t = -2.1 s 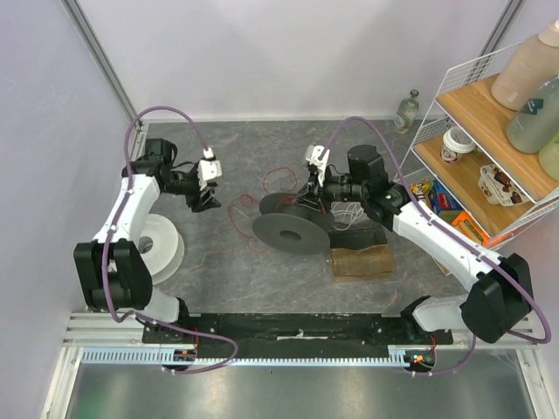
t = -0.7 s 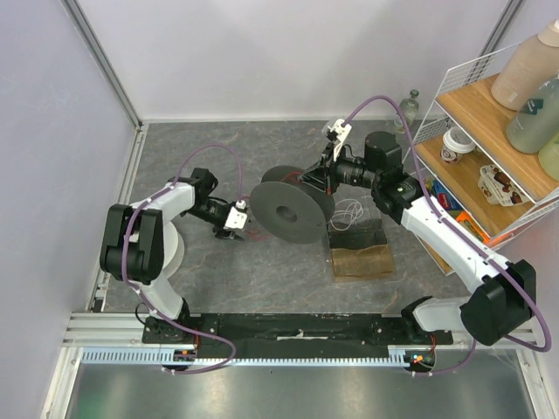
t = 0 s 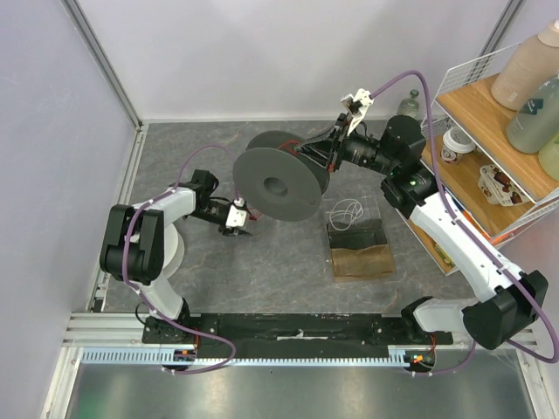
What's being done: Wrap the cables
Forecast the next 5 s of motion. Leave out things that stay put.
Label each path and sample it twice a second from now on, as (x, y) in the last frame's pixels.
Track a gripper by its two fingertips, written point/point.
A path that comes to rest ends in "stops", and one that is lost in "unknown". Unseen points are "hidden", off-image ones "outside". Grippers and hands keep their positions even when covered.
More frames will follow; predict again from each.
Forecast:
dark grey spool: (281, 175) (290, 147) (308, 124) (298, 143) (309, 169) (313, 180) (314, 189) (315, 194) (307, 172) (296, 135) (288, 123)
thin red cable: (266, 185) (269, 179) (281, 186) (297, 209) (295, 221) (283, 219) (266, 201) (250, 180) (246, 177) (246, 175) (265, 190)
robot's left gripper: (256, 221)/(252, 235) (246, 226)/(245, 229) (268, 238)/(268, 238) (293, 247)/(293, 247) (286, 220)/(286, 220) (274, 196)/(274, 196) (250, 157)/(250, 157) (228, 136)/(228, 136) (221, 132)/(221, 132) (242, 164)/(242, 164) (275, 193)/(275, 193)
robot's right gripper: (296, 146)/(296, 146) (310, 118)/(310, 118) (331, 103)/(331, 103) (314, 122)/(314, 122) (319, 156)/(319, 156) (320, 168)/(320, 168) (317, 177)/(317, 177) (321, 182)/(321, 182) (317, 170)/(317, 170) (321, 112)/(321, 112) (317, 92)/(317, 92)

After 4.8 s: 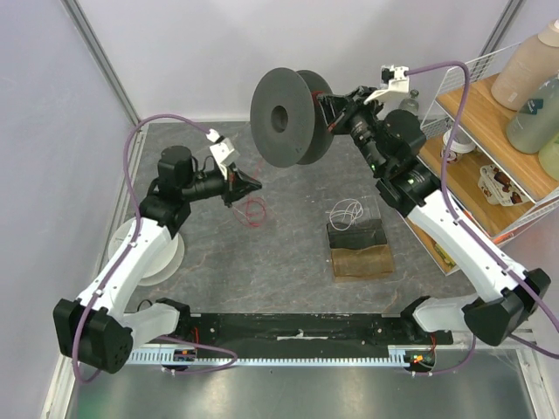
dark grey spool: (293, 117) (277, 136) (276, 140) (284, 135) (285, 130) (288, 133) (290, 137) (294, 139) stops
thin red cable: (260, 187) (275, 197) (280, 209) (280, 222) (277, 218) (280, 207) (287, 202) (289, 204) stops
robot's left gripper: (261, 185)/(261, 185) (288, 197)/(288, 197) (293, 198)/(293, 198) (288, 199)/(288, 199) (270, 198)/(279, 220) (245, 230)/(250, 257) (264, 229)/(264, 242) (262, 209)/(269, 213) (270, 210)/(275, 211) (277, 221)/(281, 220) (275, 221)/(275, 221)
robot's right gripper: (322, 94)/(322, 94) (299, 107)/(299, 107) (297, 119)/(297, 119) (297, 114)/(297, 114) (297, 109)/(297, 109) (299, 111)/(299, 111) (301, 117)/(301, 117) (303, 117)/(303, 117) stops

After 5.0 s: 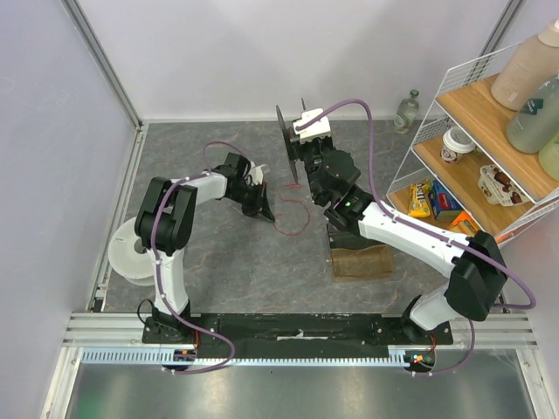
dark grey spool: (298, 140) (300, 145) (300, 149) (300, 153) (301, 154) (302, 153) (321, 142) (314, 151) (316, 174) (311, 183) (308, 169)
thin red cable: (293, 204) (281, 209) (281, 206) (282, 206) (282, 206) (284, 206) (292, 225) (273, 220) (238, 165) (225, 138) (233, 142)
robot's left gripper: (273, 220)/(273, 220) (245, 221)/(245, 221) (243, 222)/(249, 223) (256, 207)/(268, 213) (259, 203)/(266, 209) (262, 211)/(262, 211) (263, 220)/(263, 220) (241, 194)/(241, 194) (175, 92)/(175, 92) (138, 33)/(138, 33) (126, 46)/(126, 46)
robot's right gripper: (307, 119)/(307, 119) (308, 124)/(308, 124) (308, 128)/(308, 128) (308, 131)/(308, 131) (308, 132)/(308, 132) (310, 131)/(310, 131) (330, 119)/(330, 119) (322, 125)/(322, 125) (317, 153)/(317, 153) (309, 160)/(309, 160) (310, 153)/(310, 153)

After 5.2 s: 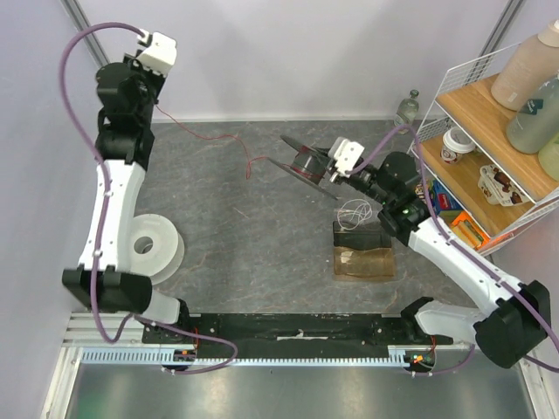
dark grey spool: (307, 165) (334, 119) (362, 81) (373, 64) (371, 55) (359, 60) (343, 79) (337, 120) (343, 114) (339, 82) (335, 47)
thin red cable: (236, 143) (257, 129) (278, 114) (286, 117) (286, 132) (282, 155) (277, 169) (286, 173) (342, 152) (334, 134) (327, 118)
robot's left gripper: (142, 65)/(142, 65) (165, 143)/(165, 143) (173, 175)/(173, 175) (182, 194)/(182, 194) (198, 215)/(198, 215) (213, 236)/(213, 236) (217, 237)/(217, 237) (205, 194)/(205, 194) (183, 121)/(190, 127) (218, 169)/(232, 180) (245, 170)/(257, 191)
robot's right gripper: (309, 149)/(309, 149) (354, 91)/(354, 91) (402, 50)/(402, 50) (410, 47)/(410, 47) (405, 33)/(405, 33) (376, 39)/(376, 39) (359, 55)/(359, 55) (339, 105)/(339, 105) (346, 96)/(346, 96) (350, 63)/(350, 63) (363, 25)/(363, 25)

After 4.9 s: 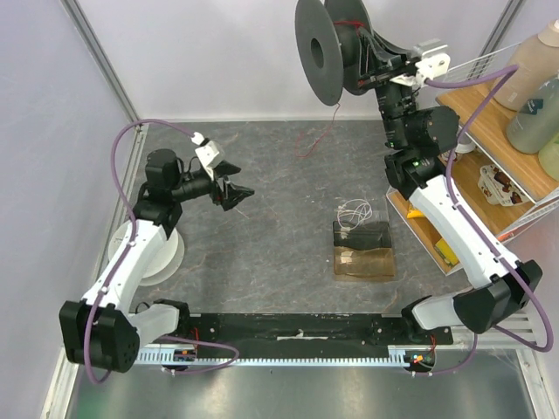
dark grey spool: (336, 47) (322, 41) (317, 41) (309, 44) (305, 44) (309, 40) (310, 39) (316, 40) (317, 68) (311, 111) (318, 130)
thin red cable: (328, 118) (319, 122) (310, 123) (299, 122) (298, 122) (296, 129) (296, 126) (300, 135) (306, 168) (302, 185) (303, 184)
robot's left gripper: (241, 170)/(253, 190) (263, 169)/(269, 196) (271, 165)/(275, 194) (281, 166)/(280, 194) (283, 170)/(282, 182) (283, 193)/(282, 200) (285, 176)/(284, 180) (292, 216)/(292, 216) (296, 273)/(296, 273) (295, 263)/(295, 263) (294, 214)/(294, 214)
robot's right gripper: (364, 26)/(364, 26) (359, 11)/(359, 11) (354, 10)/(354, 10) (347, 10)/(347, 10) (346, 9)/(346, 9) (351, 4)/(351, 4) (349, 6)/(349, 6) (362, 0)/(362, 0) (330, 51)/(330, 51) (314, 98)/(314, 98) (324, 113)/(324, 113)

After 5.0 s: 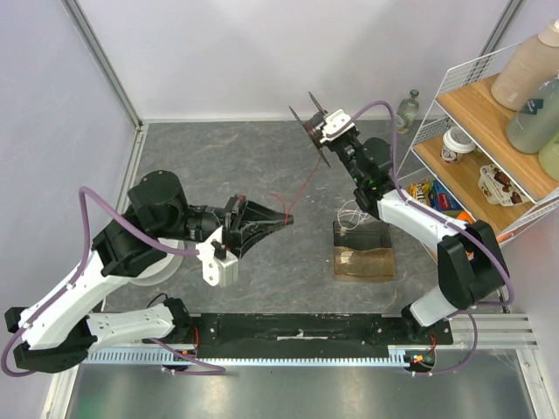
dark grey spool: (318, 129) (319, 136) (320, 143) (319, 125) (315, 89) (309, 76) (287, 115) (290, 142) (294, 160) (289, 156) (287, 141)
thin red cable: (304, 187) (291, 162) (279, 138) (276, 125) (280, 120) (284, 125) (288, 146) (289, 154) (282, 155) (279, 141) hidden
robot's left gripper: (294, 220)/(294, 220) (284, 131)/(284, 131) (216, 80)/(216, 80) (221, 112)/(221, 112) (252, 162)/(252, 162) (282, 199)/(282, 199) (300, 207)/(300, 207) (298, 181)/(298, 181) (273, 144)/(273, 144) (253, 127)/(253, 127) (254, 132)/(254, 132)
robot's right gripper: (323, 112)/(323, 112) (321, 133)/(321, 133) (331, 135)/(331, 135) (345, 98)/(345, 98) (349, 62)/(349, 62) (341, 51)/(341, 51) (299, 83)/(299, 83) (298, 123)/(298, 123) (301, 143)/(301, 143) (306, 128)/(306, 128) (309, 102)/(309, 102)

